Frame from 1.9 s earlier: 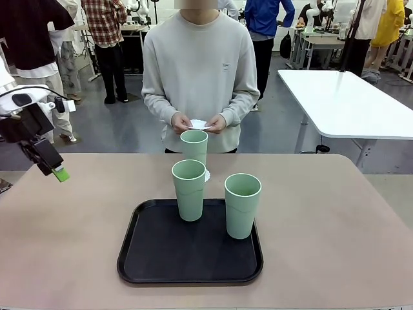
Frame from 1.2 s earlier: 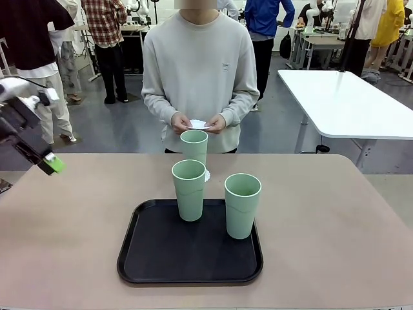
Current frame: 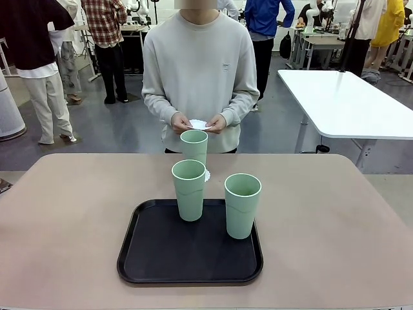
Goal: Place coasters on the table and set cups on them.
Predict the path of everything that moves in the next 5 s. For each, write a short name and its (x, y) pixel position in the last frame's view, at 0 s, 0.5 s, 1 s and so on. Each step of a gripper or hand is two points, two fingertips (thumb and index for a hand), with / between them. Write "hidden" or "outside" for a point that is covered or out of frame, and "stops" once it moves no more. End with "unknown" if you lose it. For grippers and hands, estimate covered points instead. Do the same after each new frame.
white paper coaster: (199, 125) (201, 125) (210, 126) (274, 154) (310, 177) stops
white paper coaster: (197, 124) (197, 124) (195, 123) (195, 122) (194, 122) (190, 123) (186, 124) (180, 127) (181, 127) (187, 128) (192, 128)
hand on the left: (191, 125)/(192, 129) (189, 124)/(192, 128) (185, 121)/(193, 127) (185, 121)/(192, 125) (184, 121)/(191, 126) (181, 122)/(187, 127) (177, 123)/(183, 128) (172, 125)/(176, 130) (173, 127)/(177, 132) (180, 128)/(181, 132) (185, 128)/(184, 132)
hand on the right: (206, 125)/(205, 130) (210, 125)/(208, 130) (222, 125)/(214, 129) (281, 150)/(281, 153) (299, 166)/(305, 163) (245, 142)/(246, 144) (196, 120)/(194, 127) (186, 126)/(188, 130) (186, 127)/(188, 130) (193, 127)/(195, 131) (197, 127)/(200, 131)
robot's right gripper: outside outside outside outside outside outside outside outside (379, 122)/(365, 115) (353, 131)/(341, 126) (358, 124)/(346, 120)

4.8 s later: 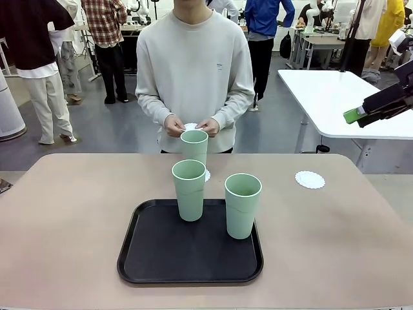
robot's right gripper: (359, 123)/(346, 118) (338, 143)/(336, 150) (305, 164)/(309, 182) (298, 167)/(301, 186) (292, 173)/(296, 193) (279, 184)/(285, 205) (274, 186)/(280, 208) (273, 186)/(279, 208) (262, 191)/(267, 211) (258, 188)/(264, 209) (250, 198)/(258, 221)

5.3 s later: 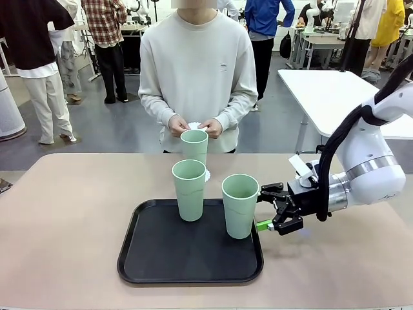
green plastic cup: (240, 206) (239, 205) (239, 204) (237, 203) (233, 202) (232, 203) (242, 182) (256, 155) (269, 129) (292, 124) (315, 120)
robot's right gripper: (247, 203)/(256, 226) (243, 203)/(251, 226) (239, 201)/(247, 223) (233, 197)/(239, 219) (226, 197)/(232, 219) (223, 205)/(226, 216) (229, 187)/(235, 206) (257, 128)/(260, 145) (260, 127)/(262, 143) (288, 122)/(288, 136) (317, 118)/(315, 129)

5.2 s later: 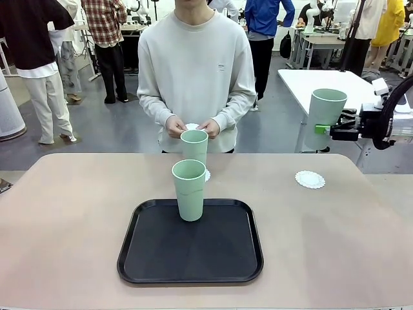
green plastic cup: (324, 119) (324, 127) (323, 137) (323, 146) (320, 150) (317, 155) (316, 157) (316, 159) stops
robot's right gripper: (316, 117)/(315, 128) (316, 117)/(315, 128) (319, 127)/(319, 138) (314, 147)/(316, 157) (313, 154)/(314, 165) (309, 155)/(310, 166) (310, 154)/(310, 165) (309, 156)/(309, 167) (310, 155)/(311, 168) stops

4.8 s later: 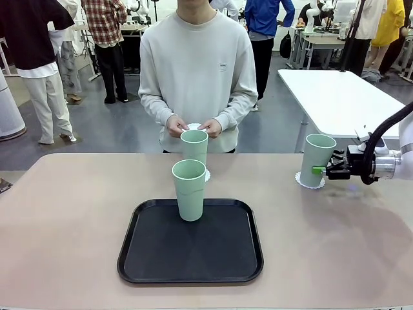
robot's right gripper: (311, 157)/(312, 169) (314, 158)/(314, 171) (316, 164)/(318, 176) (328, 164)/(330, 177) (347, 161)/(345, 172) (358, 133)/(345, 140) (363, 124)/(347, 131) (373, 112)/(355, 122) (375, 127)/(363, 141) stops

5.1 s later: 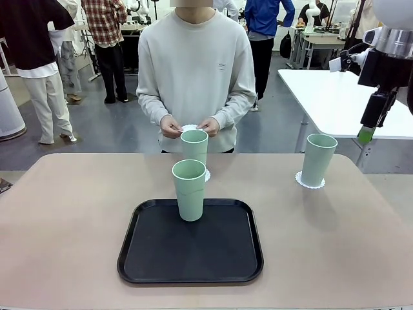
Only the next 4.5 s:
white paper coaster: (190, 129) (189, 130) (187, 130) (187, 130) (179, 130) (162, 138) (110, 178) (87, 195) (84, 195) (83, 195)
hand on the left: (181, 129)/(181, 133) (180, 130)/(180, 134) (178, 131)/(180, 135) (177, 132)/(179, 135) (169, 131)/(172, 135) (151, 138)/(153, 141) (101, 174)/(97, 172) (108, 176)/(104, 174) (154, 155)/(153, 157) (181, 143)/(183, 146)
hand on the right: (197, 127)/(200, 131) (196, 128)/(199, 132) (194, 128)/(198, 132) (194, 129)/(198, 132) (192, 128)/(197, 132) (189, 126)/(193, 130) (188, 121)/(186, 127) (186, 122)/(184, 129) (185, 127)/(185, 134) (185, 130)/(186, 138)
robot's right gripper: (376, 126)/(363, 139) (376, 127)/(363, 139) (406, 156)/(397, 143) (398, 162)/(395, 139) (405, 177)/(407, 152) (402, 172)/(408, 148) stops

